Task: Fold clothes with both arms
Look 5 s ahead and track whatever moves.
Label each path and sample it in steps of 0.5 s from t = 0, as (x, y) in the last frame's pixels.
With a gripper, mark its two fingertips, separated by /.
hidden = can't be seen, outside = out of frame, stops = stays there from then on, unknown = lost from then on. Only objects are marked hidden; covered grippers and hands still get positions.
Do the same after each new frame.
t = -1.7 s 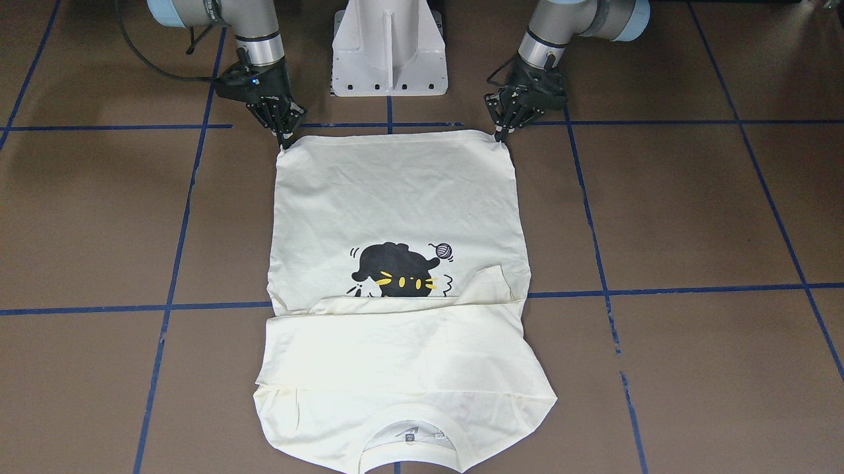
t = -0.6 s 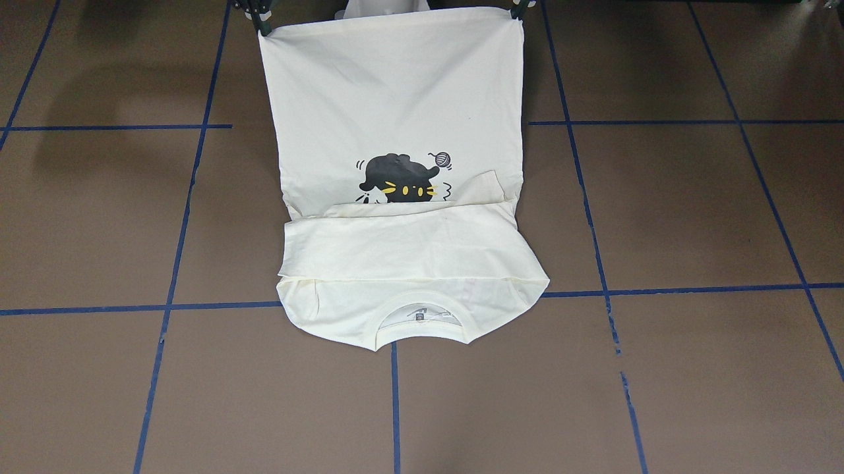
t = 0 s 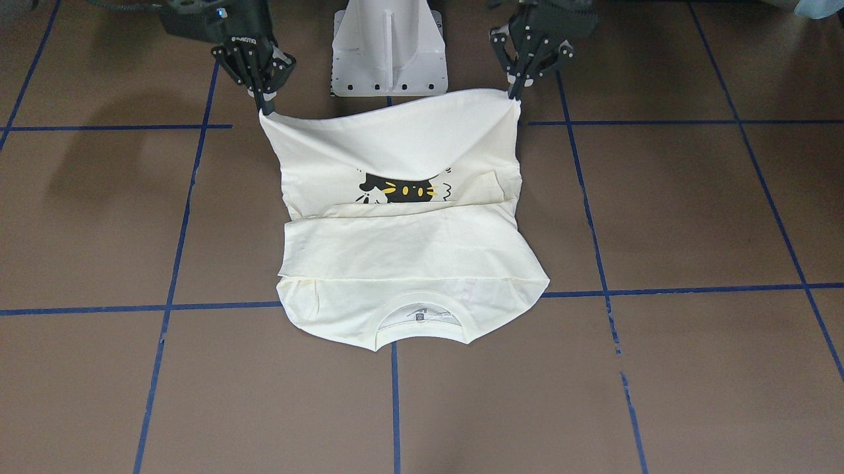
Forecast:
white long-sleeved shirt with cat print: (407, 222) (408, 234) (409, 246) (410, 258) stops
robot's left gripper: (514, 98)/(513, 97) (532, 193)/(531, 193) (543, 271)/(542, 270) (548, 288)/(547, 288) (542, 287)/(541, 287) (556, 280)/(523, 272) (582, 233)/(535, 218) (542, 201)/(516, 192) (529, 194)/(507, 187) (523, 190)/(503, 183) (511, 184)/(504, 182)
robot's right gripper: (269, 115)/(268, 115) (275, 199)/(273, 199) (269, 255)/(268, 255) (269, 275)/(268, 275) (279, 285)/(278, 285) (276, 297)/(250, 289) (277, 301)/(228, 288) stops

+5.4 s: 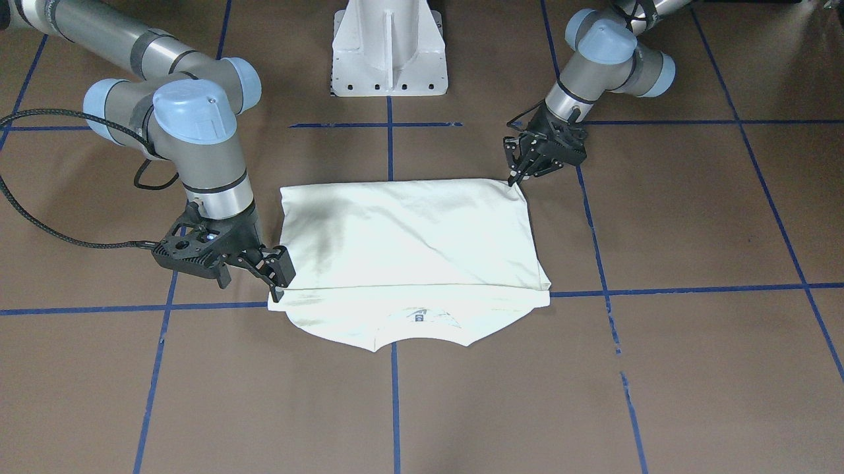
white long-sleeved shirt with cat print: (410, 258) (435, 282) (455, 318) (464, 336) (464, 336) (464, 336) (464, 336) (464, 336) (460, 335) (455, 334) (428, 308)
robot's left gripper: (512, 186)/(511, 186) (564, 246)/(563, 246) (585, 373)/(584, 373) (601, 414)/(590, 411) (621, 381)/(573, 360) (627, 375)/(575, 352) (627, 374)/(575, 351) (626, 374)/(574, 351) (625, 373)/(574, 351) (622, 372)/(571, 350) (617, 370)/(567, 349)
robot's right gripper: (277, 299)/(229, 287) (277, 300)/(229, 287) (278, 300)/(229, 287) (284, 298)/(236, 285) (329, 306)/(286, 289) (369, 300)/(336, 286) (373, 284)/(347, 273) (372, 279)/(349, 269) (366, 275)/(354, 270) (357, 269)/(355, 269) (338, 223)/(337, 223)

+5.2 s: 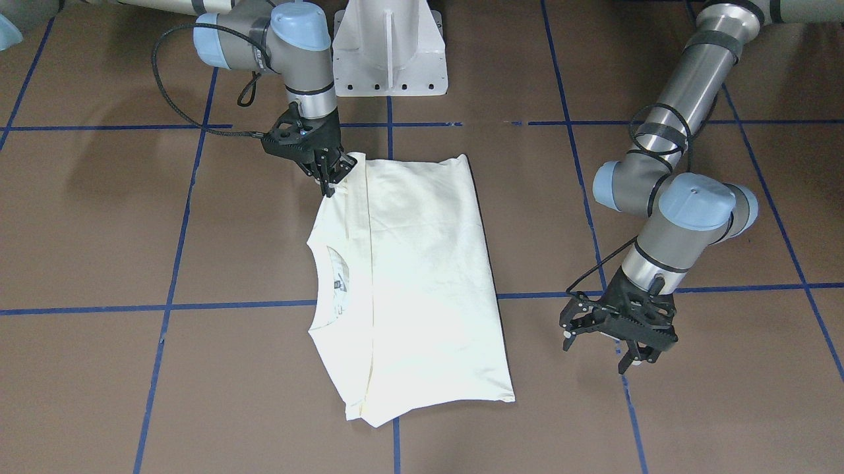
white long-sleeved shirt with cat print: (409, 290) (399, 281) (396, 278) stops
robot's left gripper: (617, 370)/(566, 349) (615, 369)/(564, 348) (604, 345)/(554, 323) (620, 287)/(569, 267) (630, 268)/(579, 248) stops
robot's right gripper: (330, 197)/(329, 197) (319, 180)/(312, 179) (333, 162)/(295, 158) (345, 156)/(300, 156) (351, 159)/(313, 164) (351, 153)/(324, 158) (352, 152)/(327, 157) (351, 152)/(332, 156) (342, 155)/(341, 155) (334, 159)/(333, 159) (313, 158)/(312, 158)

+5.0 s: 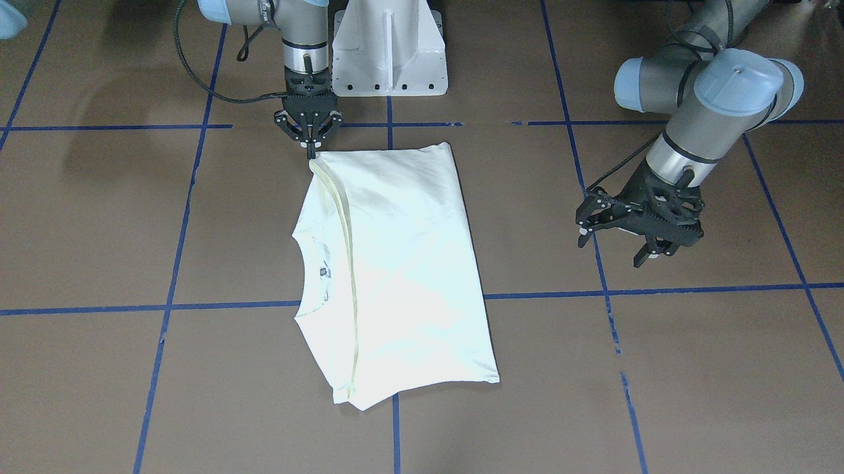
robot's left gripper: (633, 264)/(582, 245) (632, 263)/(581, 245) (626, 260)/(575, 242) (562, 220)/(515, 205) (506, 173)/(464, 164) (464, 146)/(444, 146) (463, 143)/(441, 144) (457, 147)/(435, 146) stops
robot's right gripper: (313, 159)/(313, 159) (318, 152)/(312, 152) (338, 139)/(302, 139) (346, 130)/(301, 134) (330, 139)/(289, 140) (321, 146)/(282, 145) (319, 149)/(281, 148) stops

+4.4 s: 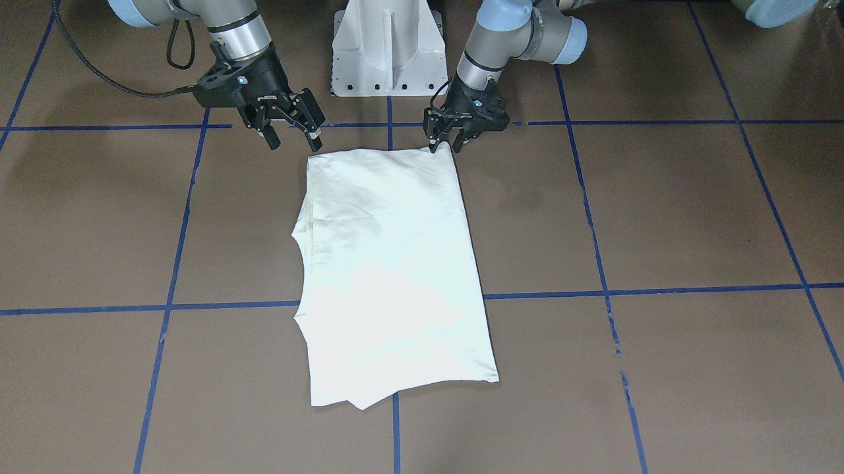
robot's left gripper: (453, 151)/(431, 151) (453, 151)/(432, 151) (449, 151)/(434, 151) (448, 151)/(434, 151) (440, 152)/(440, 152) (437, 151)/(436, 151) (435, 149)/(435, 149) stops
robot's right gripper: (318, 152)/(280, 150) (317, 153)/(279, 151) (317, 153)/(279, 151) (317, 153)/(279, 151) (317, 160)/(284, 154) (326, 160)/(298, 147) (337, 168)/(312, 152) (328, 185)/(299, 170) (322, 194)/(291, 179) (319, 198)/(291, 184) (321, 199)/(297, 188)

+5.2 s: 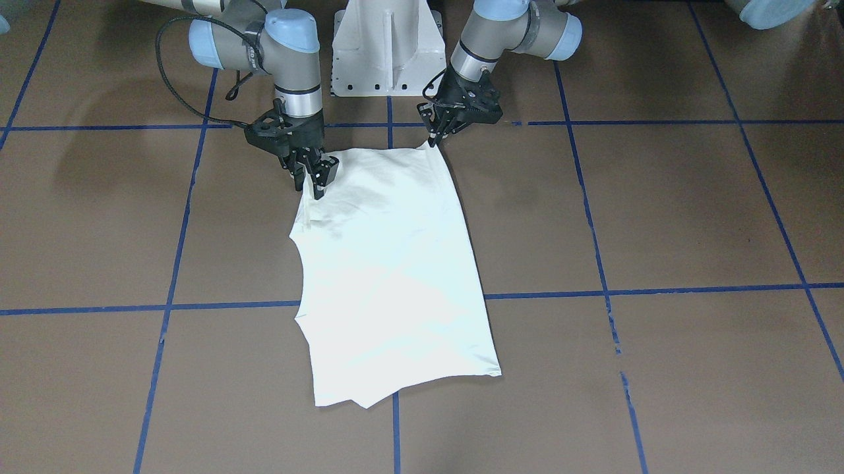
white long-sleeved shirt with cat print: (392, 275) (392, 273) (393, 270) (389, 220) (384, 169) (388, 194) (388, 215) (388, 235) stops
robot's left gripper: (431, 146)/(431, 146) (431, 145)/(430, 145) (428, 138)/(428, 138) (432, 80)/(431, 80) (438, 46)/(438, 46) (451, 114)/(451, 114) (453, 181)/(453, 181) (453, 220)/(452, 220) (467, 222)/(444, 221) (498, 217)/(449, 205) (500, 216)/(451, 205)
robot's right gripper: (320, 199)/(303, 191) (317, 198)/(312, 195) (318, 192)/(317, 192) (316, 139)/(314, 139) (316, 103)/(315, 103) (313, 154)/(311, 153) (323, 216)/(321, 215) (327, 256)/(326, 256) (337, 265)/(314, 255) (368, 233)/(324, 224) (385, 204)/(340, 202)

